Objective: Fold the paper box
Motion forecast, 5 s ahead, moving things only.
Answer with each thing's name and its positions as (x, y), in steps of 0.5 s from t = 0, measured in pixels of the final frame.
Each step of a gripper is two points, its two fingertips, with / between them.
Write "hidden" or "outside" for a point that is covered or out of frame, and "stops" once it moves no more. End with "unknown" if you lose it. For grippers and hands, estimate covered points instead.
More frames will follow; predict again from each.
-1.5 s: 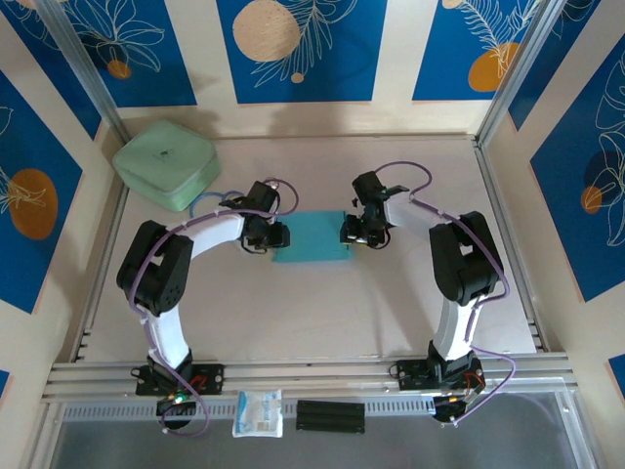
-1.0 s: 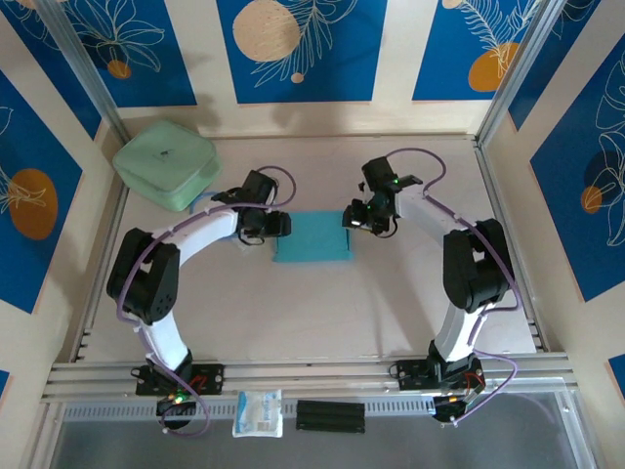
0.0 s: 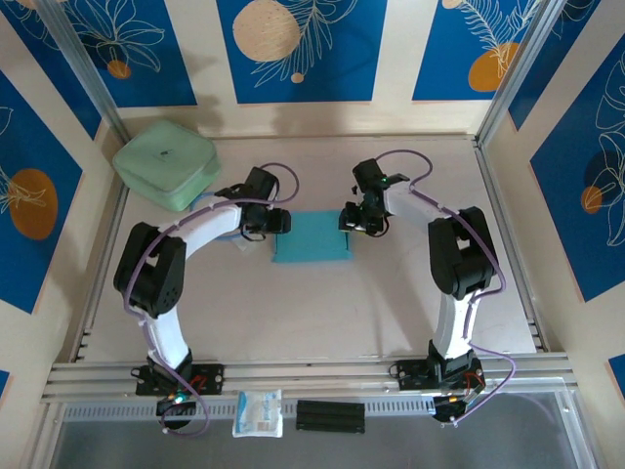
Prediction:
blue paper box: (311, 236) (311, 236) (311, 235) (312, 235) (313, 239) (311, 240) (307, 241) (302, 243) (297, 244) (298, 243) (301, 237)
robot's left gripper: (267, 227)/(284, 227) (274, 231)/(286, 231) (279, 232)/(286, 232) (277, 232)/(292, 232) (274, 224)/(293, 227) (279, 230)/(292, 231) (284, 231)/(298, 230) (257, 222)/(276, 223) (258, 238)/(275, 236) (261, 236)/(277, 232) (247, 223)/(272, 216)
robot's right gripper: (346, 229)/(359, 231) (344, 228)/(354, 230) (344, 229)/(349, 230) (343, 227)/(348, 228) (345, 222)/(354, 223) (339, 225)/(345, 226) (338, 226)/(343, 227) (340, 229)/(353, 231) (326, 236)/(334, 237) (326, 235)/(333, 238) (336, 232)/(339, 234)

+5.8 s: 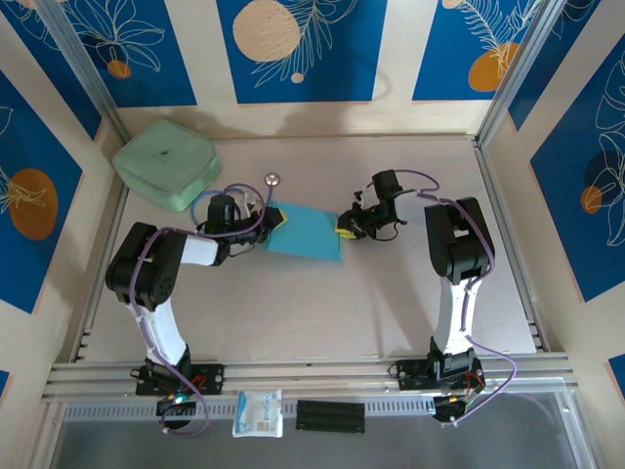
blue paper box: (304, 233) (305, 231) (296, 211) (295, 208) (292, 206) (299, 209) (328, 226) (322, 256) stops
robot's left gripper: (279, 225)/(286, 217) (281, 222)/(285, 217) (272, 206)/(277, 200) (276, 206)/(281, 200) (272, 203)/(276, 195) (266, 204)/(278, 184) (222, 188)/(250, 189) (234, 216)/(257, 227) (236, 227)/(258, 238) (241, 234)/(260, 242) (260, 244)/(276, 250)
robot's right gripper: (337, 231)/(340, 233) (344, 227)/(352, 233) (306, 218)/(327, 194) (289, 250)/(294, 213) (293, 217)/(298, 196) (307, 213)/(311, 201) (333, 229)/(334, 217) (325, 258)/(324, 246) (320, 265)/(318, 245) (321, 253)/(321, 230) (359, 227)/(373, 223)

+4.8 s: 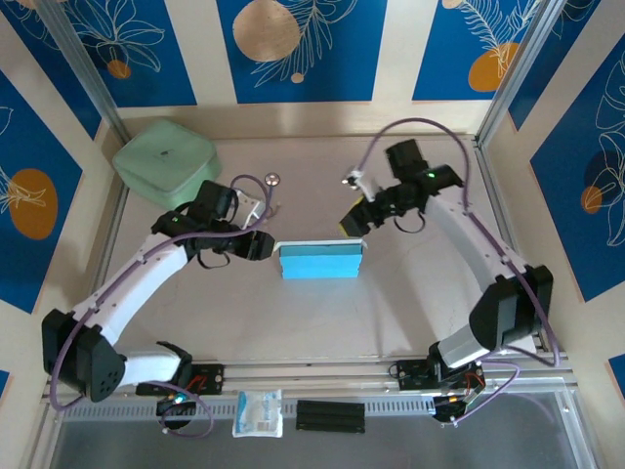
robot's left gripper: (256, 242)/(272, 248) (262, 245)/(277, 250) (267, 244)/(280, 248) (270, 246)/(280, 248) (275, 247)/(280, 248) (277, 247)/(279, 248) (278, 247)/(280, 247) (267, 242)/(283, 244) (266, 237)/(278, 240) (271, 240)/(278, 242) (276, 240)/(276, 240)
robot's right gripper: (339, 228)/(350, 215) (363, 236)/(375, 235) (362, 247)/(374, 244) (364, 245)/(369, 243) (365, 243)/(367, 243) (364, 242)/(366, 242) (361, 245)/(362, 245) stops

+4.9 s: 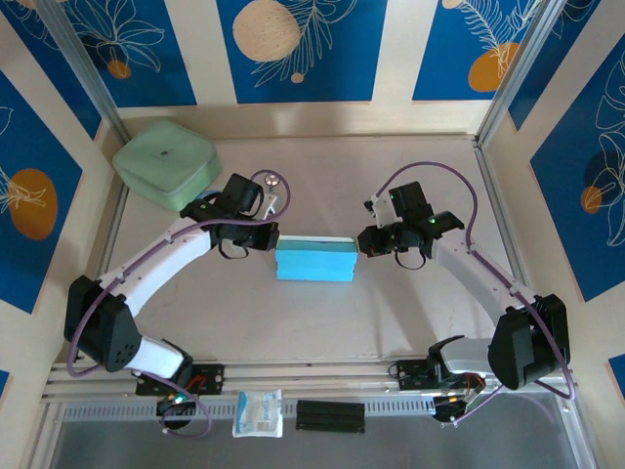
robot's left gripper: (275, 240)/(276, 241) (276, 242)/(277, 242) (276, 245)/(277, 245) (275, 254)/(275, 254) (272, 254)/(279, 254) (261, 258)/(280, 258) (258, 249)/(280, 241) (270, 258)/(282, 251) stops
robot's right gripper: (360, 245)/(360, 245) (360, 246)/(360, 246) (359, 245)/(359, 245) (358, 250)/(358, 250) (358, 250)/(359, 250) (360, 253)/(360, 252) (360, 253)/(360, 253) (359, 254)/(361, 253) (359, 258)/(365, 256) (356, 245)/(368, 245) (356, 250)/(366, 251)

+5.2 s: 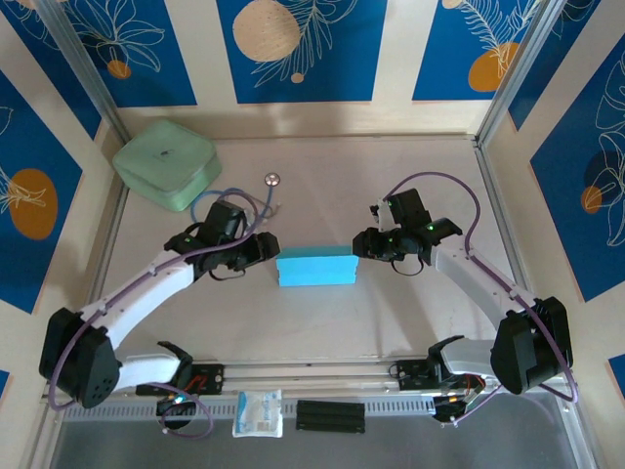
blue paper box: (317, 266) (317, 266) (317, 265) (317, 264) (318, 266) (319, 269) (320, 277) (320, 298) (320, 312) (327, 277) (333, 213)
robot's left gripper: (258, 257)/(276, 250) (259, 254)/(272, 250) (266, 253)/(274, 250) (273, 252)/(275, 250) (268, 255)/(277, 251) (265, 256)/(281, 247) (278, 261)/(285, 257) (259, 287)/(282, 278) (279, 314)/(302, 310) (296, 289)/(308, 287) (301, 205)/(312, 203)
robot's right gripper: (356, 250)/(366, 251) (356, 250)/(366, 251) (356, 250)/(366, 251) (355, 249)/(365, 251) (356, 248)/(366, 248) (356, 246)/(367, 247) (354, 253)/(363, 253) (364, 275)/(388, 277) (354, 314)/(374, 317) (359, 286)/(370, 290) (358, 197)/(366, 200)

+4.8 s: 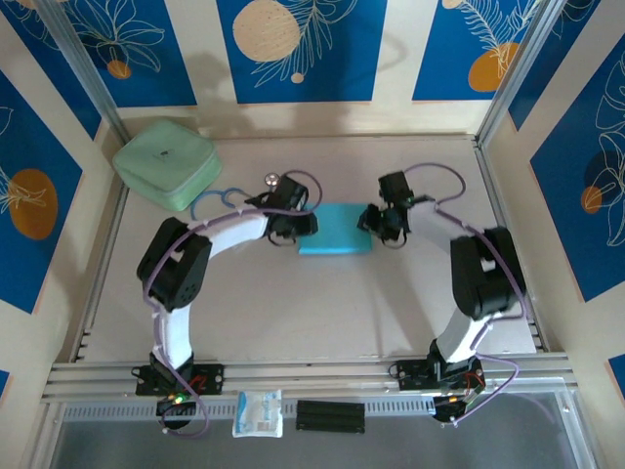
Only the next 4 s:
blue paper box: (334, 229) (331, 189) stops
robot's left gripper: (302, 231)/(314, 229) (301, 191)/(313, 189) (295, 190)/(320, 188) (284, 164)/(312, 162) (253, 194)/(284, 196) (194, 230)/(233, 234) (176, 242)/(213, 245) (172, 238)/(206, 238) (186, 225)/(218, 226)
robot's right gripper: (362, 228)/(371, 232) (355, 184)/(364, 187) (340, 182)/(363, 188) (346, 152)/(374, 157) (368, 202)/(400, 205) (410, 236)/(442, 245) (392, 228)/(422, 227) (393, 220)/(423, 219) (393, 220)/(424, 218)

